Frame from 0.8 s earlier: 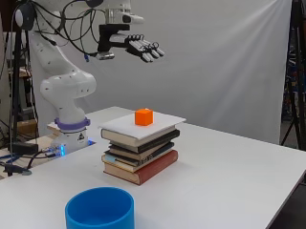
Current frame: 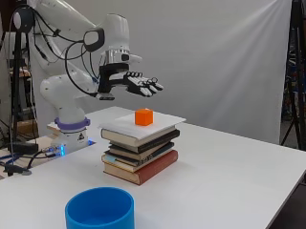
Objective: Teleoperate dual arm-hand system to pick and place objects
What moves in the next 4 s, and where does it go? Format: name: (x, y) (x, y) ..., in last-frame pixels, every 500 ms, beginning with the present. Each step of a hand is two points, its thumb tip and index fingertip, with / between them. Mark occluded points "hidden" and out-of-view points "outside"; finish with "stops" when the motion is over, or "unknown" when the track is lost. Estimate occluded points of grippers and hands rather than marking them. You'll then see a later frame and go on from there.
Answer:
orange cube: (144, 117) (144, 118) (145, 92) (125, 85) (98, 118) (102, 164) (104, 205) (97, 227) (97, 227)
five-fingered robot hand: (150, 93)/(162, 89) (145, 110)/(154, 110) (141, 89)/(151, 89) (121, 79)/(130, 80) (95, 110)/(103, 115) (100, 142)/(109, 148) (127, 122)/(135, 120) (146, 68)/(154, 57) (147, 33)/(159, 19)

